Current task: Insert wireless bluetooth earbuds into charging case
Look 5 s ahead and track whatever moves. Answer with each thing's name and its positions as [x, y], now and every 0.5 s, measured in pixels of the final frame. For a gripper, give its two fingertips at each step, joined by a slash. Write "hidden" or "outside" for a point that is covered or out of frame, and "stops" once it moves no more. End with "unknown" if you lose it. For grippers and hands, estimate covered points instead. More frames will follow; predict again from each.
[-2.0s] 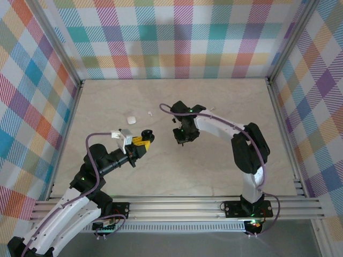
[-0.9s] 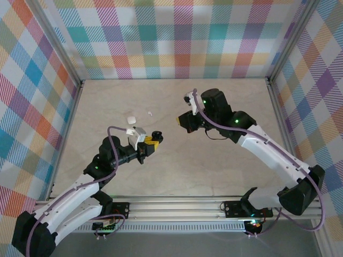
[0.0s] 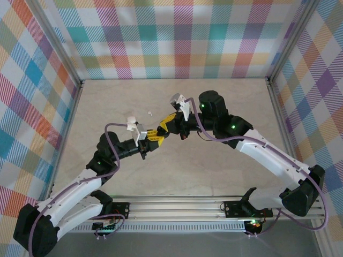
robot's right gripper: [163, 123]/[163, 122] [162, 123]/[162, 123] [158, 126]/[159, 126] [158, 126]/[159, 126] [158, 127]/[158, 127] [158, 129]/[158, 128] [157, 130]/[158, 127] [157, 130]/[158, 127] [156, 132]/[158, 126] [157, 131]/[159, 125] [157, 122]/[159, 118]

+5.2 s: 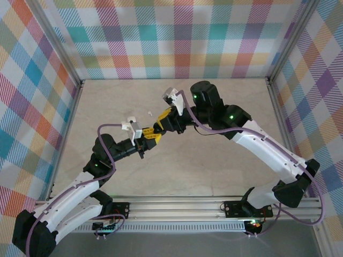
black round charging case: [160, 130] [161, 129] [163, 128] [162, 128] [160, 127] [159, 124] [162, 120] [163, 118] [170, 118] [188, 119] [227, 130]
robot's left gripper: [159, 131]/[160, 133] [160, 131]/[161, 133] [162, 130]/[163, 132] [160, 129]/[161, 131] [159, 128]/[160, 129] [158, 125]/[159, 126] [161, 122]/[162, 123] [164, 120]/[164, 121] [161, 118]/[166, 122] [142, 123]/[158, 127] [136, 127]/[153, 128]
robot's right gripper: [158, 121]/[160, 118] [163, 114]/[167, 112] [158, 120]/[160, 119] [158, 120]/[159, 119] [163, 124]/[165, 123] [169, 117]/[172, 115] [170, 119]/[173, 118] [167, 119]/[168, 119] [167, 120]/[168, 119] [192, 120]/[193, 121] [229, 131]/[230, 132]

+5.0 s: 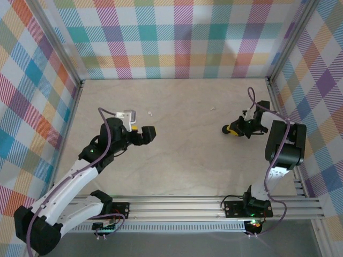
white charging case: hidden [131, 120] [131, 120] [131, 120] [132, 121] [137, 124] [153, 126] [168, 127] [172, 125] stops
robot's left gripper: [136, 127]/[153, 128] [127, 132]/[145, 129] [128, 124]/[143, 120] [125, 117]/[137, 113] [129, 120]/[137, 117] [132, 125]/[139, 124] [153, 129]/[159, 132] [168, 124]/[173, 130] [173, 125]/[177, 131] stops
robot's right gripper: [229, 131]/[230, 131] [229, 131]/[233, 135] [219, 119]/[225, 122] [203, 123]/[209, 126] [202, 121]/[208, 124] [200, 122]/[205, 124] [193, 121]/[198, 124] [186, 119]/[190, 123] [176, 126]/[181, 128] [171, 129]/[176, 131] [172, 129]/[172, 130]

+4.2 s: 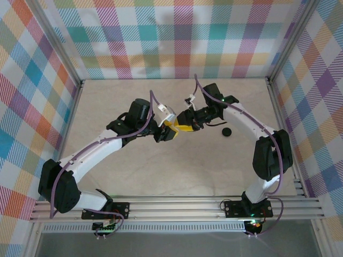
white charging case: [174, 125] [173, 125] [172, 126] [171, 125] [173, 118] [173, 111] [173, 107] [172, 105] [172, 105] [171, 106] [170, 109]
robot's left gripper: [174, 126]/[177, 132] [175, 126]/[178, 132] [170, 121]/[177, 131] [157, 118]/[171, 131] [147, 116]/[160, 121] [159, 111]/[165, 114] [166, 108]/[168, 110] [170, 107]/[170, 108] [172, 107]/[172, 109] stops
robot's right gripper: [175, 126]/[179, 129] [172, 130]/[174, 131] [171, 130]/[172, 130] [170, 123]/[171, 123] [174, 116]/[174, 116] [174, 108]/[175, 108] [174, 103]/[174, 102] [172, 102]/[173, 102] [172, 102]/[172, 102] [172, 104]/[172, 104] [171, 106]/[172, 105]

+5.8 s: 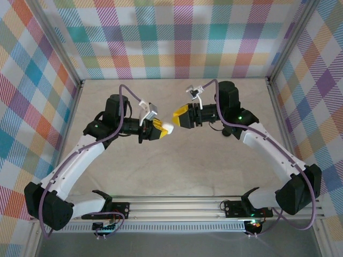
white charging case: [167, 128] [166, 132] [164, 133] [163, 134] [163, 134] [162, 132] [162, 131] [162, 131] [162, 131] [160, 134] [157, 138]
white earbud: hidden hidden hidden hidden hidden [213, 109] [213, 109] [213, 110] [213, 110] [200, 124] [188, 138]
robot's left gripper: [166, 129]/[167, 131] [166, 132]/[166, 134] [164, 132]/[165, 135] [163, 135]/[164, 138] [163, 135]/[164, 138] [162, 133]/[163, 136] [162, 132]/[163, 135] [163, 131]/[164, 134] [162, 132]/[163, 135] [160, 136]/[161, 138] [157, 139]/[158, 141]
robot's right gripper: [172, 120]/[173, 115] [166, 132]/[168, 125] [166, 130]/[170, 123] [167, 124]/[172, 118] [175, 111]/[183, 107] [206, 102]/[214, 105] [214, 103]/[219, 104] [213, 105]/[219, 107] [215, 110]/[217, 111] [206, 122]/[207, 122] [189, 137]/[190, 137]

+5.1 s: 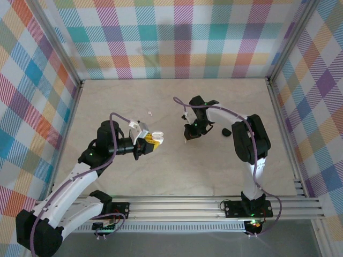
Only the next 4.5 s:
white charging case: [157, 138] [157, 139] [157, 140] [157, 140] [158, 140] [158, 140] [158, 141] [158, 138] [159, 131] [160, 128]
white earbud: [185, 140] [188, 141] [190, 142] [191, 142] [191, 142] [191, 142] [190, 139] [186, 128] [179, 117] [173, 112]
robot's left gripper: [157, 139]/[158, 142] [156, 141]/[158, 143] [156, 141]/[158, 144] [157, 141]/[158, 144] [157, 142]/[158, 144] [157, 142]/[158, 144] [157, 142]/[158, 145] [157, 139]/[159, 142] [159, 132]/[160, 134] [160, 128]/[161, 131]
robot's right gripper: [188, 139]/[189, 139] [192, 141]/[194, 140] [194, 140]/[200, 138] [190, 137]/[195, 138] [192, 139]/[196, 140] [192, 140]/[195, 140] [192, 139]/[193, 139] [188, 123]/[188, 123] [183, 112]/[183, 112] [171, 112]/[171, 112]

